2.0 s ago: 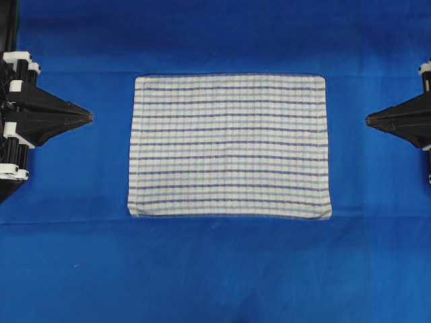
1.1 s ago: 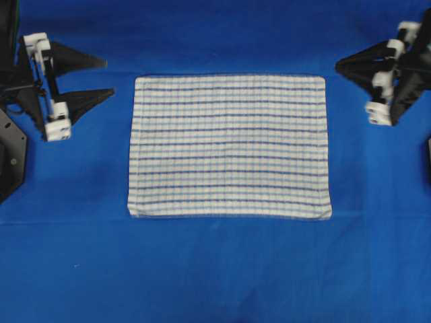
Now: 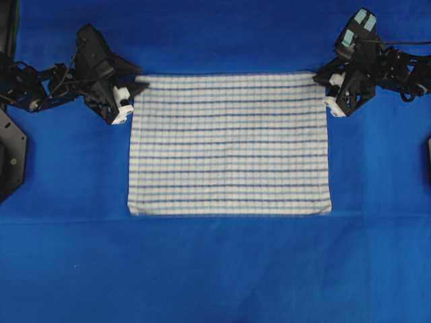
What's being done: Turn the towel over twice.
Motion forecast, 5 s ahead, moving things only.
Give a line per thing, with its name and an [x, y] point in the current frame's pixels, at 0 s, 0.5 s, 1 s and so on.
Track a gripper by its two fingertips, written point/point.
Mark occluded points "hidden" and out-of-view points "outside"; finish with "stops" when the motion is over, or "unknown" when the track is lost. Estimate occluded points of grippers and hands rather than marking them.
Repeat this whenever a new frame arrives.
blue-striped white towel: [229, 144] [231, 128] [234, 72] [235, 20] [236, 33] [236, 84] [232, 126] [230, 138] [230, 142] [231, 147] [231, 147]
robot's left gripper: [139, 69]/[148, 86] [141, 77]/[143, 80] [134, 9]/[137, 13] outside outside [136, 117]/[136, 122] [131, 183]/[131, 187] [134, 195]/[133, 199] [139, 191]/[137, 206] [144, 163]/[137, 204] [106, 123]/[101, 167]
robot's right gripper: [315, 83]/[324, 69] [316, 76]/[323, 66] [342, 6]/outside outside outside [344, 121]/[349, 110] [330, 192]/[333, 180] [326, 204]/[329, 193] [325, 212]/[331, 184] [332, 179]/[335, 136] [357, 139]/[360, 91]

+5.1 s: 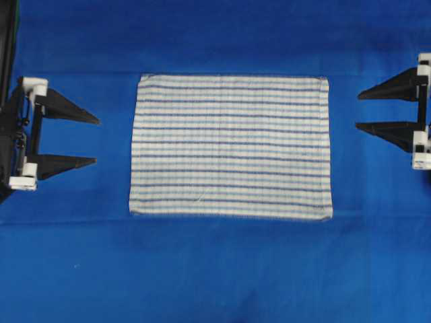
blue-striped white towel: [231, 147] [231, 147] [231, 147] [231, 147] [231, 147] [233, 137] [236, 111] [242, 32] [239, 10] [239, 60] [239, 113]
robot's left gripper: [98, 120]/[94, 164] [97, 107]/[96, 151] [119, 73]/[129, 110] [138, 57]/[152, 88] [144, 66]/[153, 85] [145, 79]/[147, 82] [149, 39]/[151, 43] outside outside [140, 54]/[141, 59] [142, 173]/[141, 177]
robot's right gripper: [359, 136]/[362, 90] [357, 131]/[362, 85] [337, 86]/[355, 52] [316, 82]/[335, 53] [315, 88]/[331, 63] [319, 81]/[324, 73] [331, 39]/[338, 31] outside outside [350, 70]/[357, 60] [330, 178]/[335, 168]

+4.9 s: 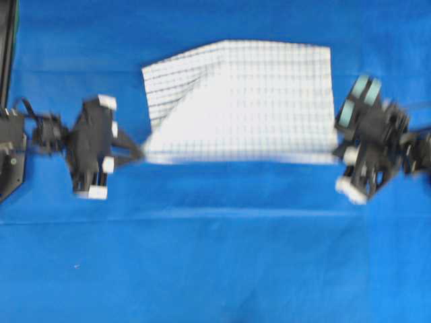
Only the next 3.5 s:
blue-striped white towel: [241, 106] [232, 143] [232, 146] [232, 149] stops
robot's left gripper: [144, 157]/[143, 161] [136, 202]/[135, 206] [138, 204]/[137, 209] [147, 191]/[138, 224] [144, 171]/[134, 210] [105, 117]/[100, 159] [92, 107]/[89, 148] [73, 107]/[69, 149]
robot's right gripper: [331, 161]/[337, 151] [326, 220]/[331, 210] [322, 220]/[327, 209] [317, 221]/[335, 183] [321, 180]/[334, 134] [376, 133]/[389, 79] [385, 129]/[398, 77] [397, 108]/[413, 62]

